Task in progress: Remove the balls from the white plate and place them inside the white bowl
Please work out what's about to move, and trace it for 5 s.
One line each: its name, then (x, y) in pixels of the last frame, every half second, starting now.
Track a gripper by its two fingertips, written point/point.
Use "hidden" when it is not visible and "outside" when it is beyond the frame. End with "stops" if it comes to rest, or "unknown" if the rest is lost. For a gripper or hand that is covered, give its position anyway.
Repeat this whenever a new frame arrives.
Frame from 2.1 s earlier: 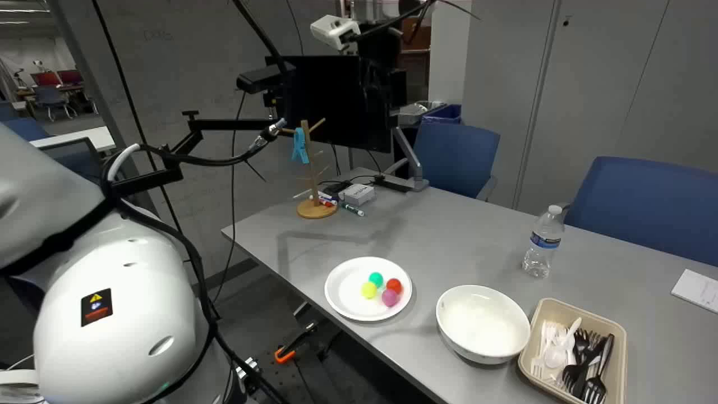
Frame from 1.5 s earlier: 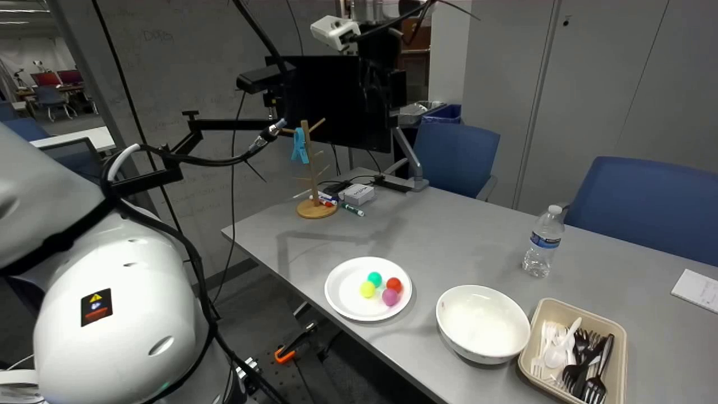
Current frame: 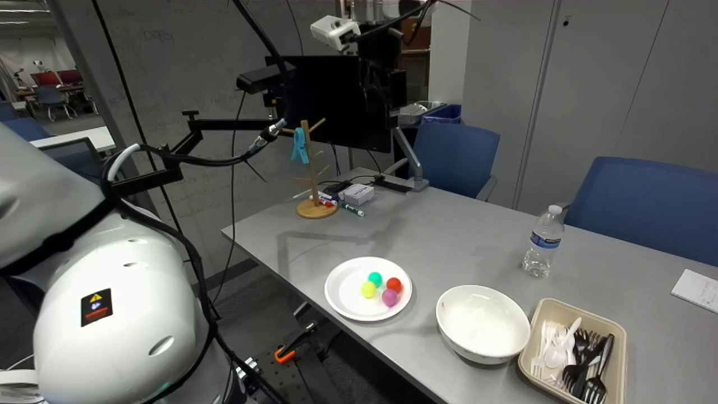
gripper: (393, 127)/(375, 112) (393, 127)/(375, 112) (393, 127)/(375, 112) (393, 128)/(375, 113) (398, 129)/(379, 116) (398, 130)/(380, 116) (401, 146)/(383, 132) (407, 204)/(391, 186) (403, 246)/(389, 225) (390, 276)/(378, 252) (386, 280)/(375, 256)

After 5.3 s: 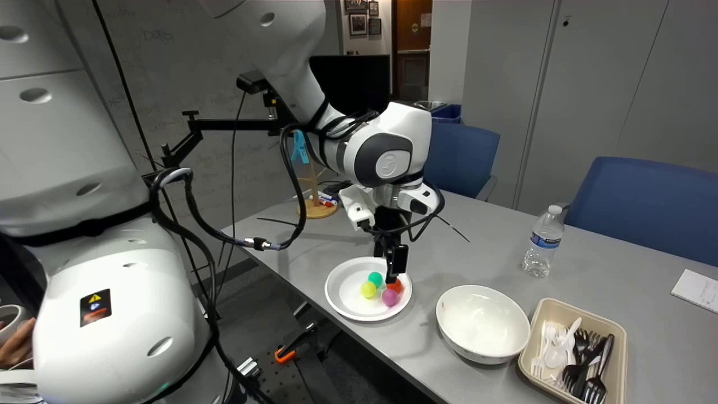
yellow ball: (368, 290) (368, 290) (368, 290) (368, 290) (368, 290) (368, 290) (371, 292) (378, 294) stops
gripper: (390, 282)/(379, 258) (395, 297)/(384, 272) (396, 307)/(385, 281) (395, 307)/(384, 281) (396, 294)/(383, 270) (396, 298)/(384, 273) (393, 303)/(383, 281) (391, 302)/(386, 291) (389, 296)/(389, 296) (391, 300)/(388, 291) (393, 306)/(384, 283)

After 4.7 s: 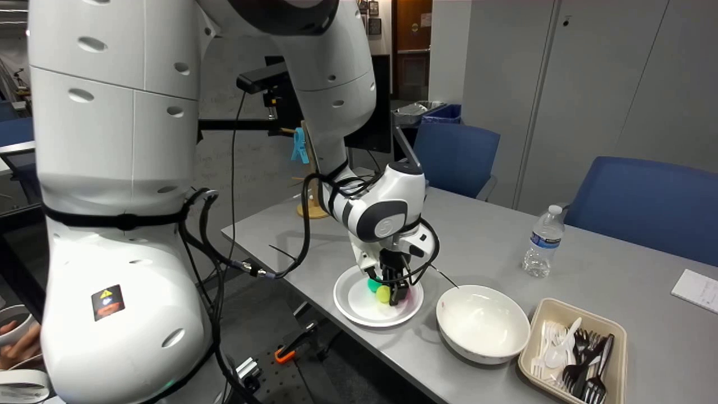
yellow ball: (384, 294) (382, 290) (383, 291) (383, 295) (379, 289) (379, 273) (387, 267) (405, 270) (458, 282) (486, 311) (486, 320)
purple ball: (404, 295) (402, 295) (404, 297) (400, 299) (391, 298) (377, 293) (378, 292) stops
gripper: (393, 303)/(386, 287) (392, 309)/(381, 284) (390, 310)/(380, 286) (387, 304)/(383, 293) (379, 302)/(375, 292) (388, 280)/(383, 270) (390, 280)/(384, 269) (408, 281)/(402, 271) (467, 294)/(460, 282) (494, 325)/(489, 311) (499, 340)/(490, 314)

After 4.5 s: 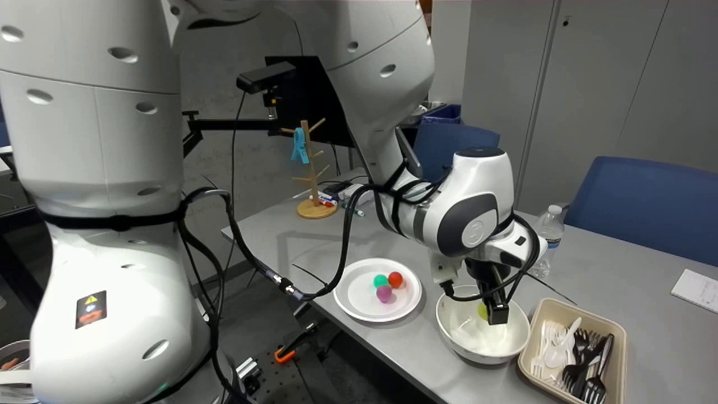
yellow ball: (486, 311) (486, 320) (486, 328) (486, 337) stops
gripper: (493, 323)/(487, 309) (499, 340)/(490, 315) (499, 327)/(488, 296) (479, 286)/(468, 259) (438, 271)/(426, 246) (424, 284)/(410, 258) (417, 295)/(403, 270) (415, 287)/(400, 263) (410, 289)/(395, 266) (405, 292)/(395, 275) (405, 291)/(399, 280)

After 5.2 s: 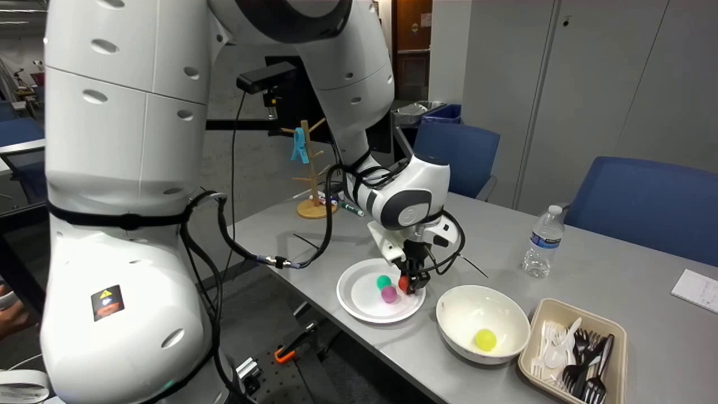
red ball: (405, 284) (427, 278) (448, 271) (456, 287) (461, 306) (466, 325) stops
gripper: (410, 292)/(403, 281) (426, 278)/(418, 268) (454, 278)/(446, 267) (483, 301)/(475, 288) (496, 320)/(480, 292) (494, 314)/(477, 284) (471, 298)/(456, 269) (434, 276)/(415, 252) (423, 272)/(399, 250) (422, 273)/(397, 251) (408, 273)/(378, 257)

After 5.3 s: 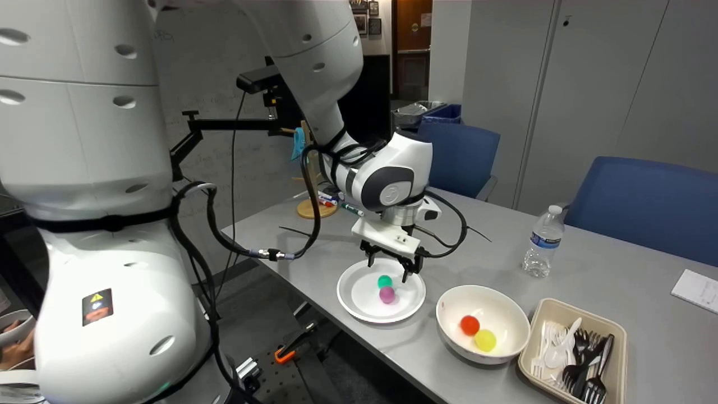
green ball: (385, 283) (385, 283) (385, 283) (387, 283) (392, 282) (393, 269) (415, 264) (434, 265) (447, 272) (462, 287) (475, 306)
gripper: (403, 279)/(372, 266) (406, 284)/(375, 273) (409, 283)/(378, 275) (405, 284)/(381, 278) (400, 284)/(386, 280) (400, 272)/(386, 267) (422, 262)/(407, 257) (449, 270)/(433, 264) (450, 272)/(434, 265) (481, 295)/(464, 286) (486, 314)/(467, 302)

